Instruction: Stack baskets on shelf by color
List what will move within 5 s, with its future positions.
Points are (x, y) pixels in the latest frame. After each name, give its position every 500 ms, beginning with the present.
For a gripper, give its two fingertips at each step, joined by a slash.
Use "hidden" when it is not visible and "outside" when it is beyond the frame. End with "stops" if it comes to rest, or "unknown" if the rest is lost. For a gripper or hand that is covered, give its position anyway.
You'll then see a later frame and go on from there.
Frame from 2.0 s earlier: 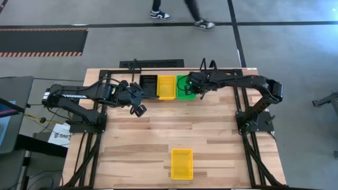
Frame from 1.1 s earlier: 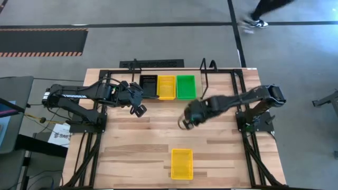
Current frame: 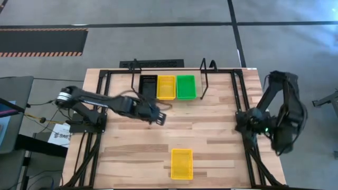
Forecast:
yellow plastic basket: (182, 164) (182, 164) (182, 164) (182, 164) (182, 164) (181, 164) (180, 155) (175, 133) (171, 112) (170, 99) (169, 90)
robot's left gripper: (157, 114)/(157, 114) (169, 143)/(169, 143) (170, 154)/(170, 154) (171, 154)/(173, 155) (170, 154)/(174, 155) (169, 155)/(173, 156) (169, 155)/(173, 155) (177, 149)/(177, 149) (168, 102)/(168, 102) (164, 76)/(164, 76) (160, 71)/(160, 71)
robot's right gripper: (235, 129)/(236, 127) (236, 121)/(236, 118) (236, 121)/(236, 118) (236, 122)/(235, 119) (236, 124)/(236, 120) (236, 124)/(236, 121) (236, 124)/(236, 121) (236, 124)/(236, 121) (235, 125)/(235, 122) (230, 123)/(231, 119) (227, 120)/(228, 117)

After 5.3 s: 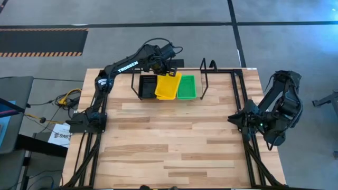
robot's left gripper: (163, 75)/(163, 75) (163, 76)/(163, 76) (161, 76)/(161, 76) (160, 75)/(160, 75) (163, 81)/(163, 81) (162, 79)/(163, 80) (161, 79)/(166, 80) (161, 75)/(166, 76) (173, 96)/(178, 101) (165, 113)/(170, 119) (164, 115)/(168, 121)
robot's right gripper: (227, 120)/(228, 117) (227, 120)/(228, 117) (228, 121)/(228, 118) (229, 122)/(229, 119) (229, 122)/(229, 119) (229, 123)/(229, 120) (228, 123)/(229, 120) (228, 124)/(228, 121) (228, 122)/(228, 119) (232, 106)/(232, 106) (232, 108)/(232, 108)

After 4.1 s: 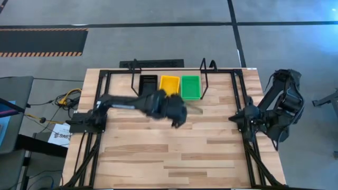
robot's left gripper: (173, 102)/(177, 107) (164, 114)/(168, 121) (164, 116)/(168, 122) (162, 109)/(166, 116) (156, 104)/(159, 112) stops
robot's right gripper: (229, 120)/(229, 118) (233, 104)/(233, 104) (231, 110)/(231, 110) (225, 119)/(225, 119) (191, 121)/(191, 121) (184, 117)/(184, 117) (186, 103)/(186, 103) (187, 100)/(187, 100) (178, 111)/(178, 111) (171, 113)/(171, 113) (166, 110)/(166, 110)

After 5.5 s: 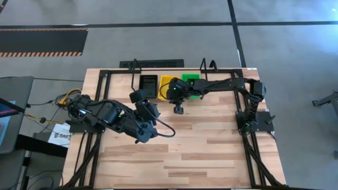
robot's left gripper: (156, 105)/(159, 113) (156, 105)/(159, 113) (155, 107)/(157, 115) (135, 109)/(139, 115) (134, 112)/(135, 117) (134, 111)/(134, 116) (135, 110)/(135, 115) (132, 109)/(132, 114) (130, 107)/(130, 112) (130, 107)/(130, 111) (129, 106)/(130, 109)
robot's right gripper: (169, 103)/(169, 103) (170, 101)/(170, 101) (179, 101)/(179, 101) (215, 102)/(215, 102) (230, 104)/(230, 104) (225, 106)/(225, 106) (220, 109)/(220, 109) (225, 108)/(225, 108) (231, 110)/(231, 110) (232, 117)/(232, 117) (223, 122)/(223, 122)

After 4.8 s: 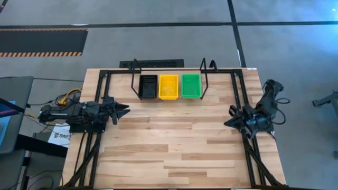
robot's left gripper: (129, 107)/(130, 111) (129, 106)/(130, 109) (130, 111)/(130, 116) (130, 110)/(130, 115) (130, 109)/(130, 114) (130, 111)/(130, 117) (130, 110)/(130, 116) (130, 114)/(129, 120) (130, 108)/(130, 113) stops
robot's right gripper: (225, 124)/(225, 124) (223, 131)/(223, 130) (228, 135)/(227, 134) (227, 139)/(227, 138) (218, 126)/(218, 125) (218, 126)/(217, 125) (216, 124)/(216, 122) stops

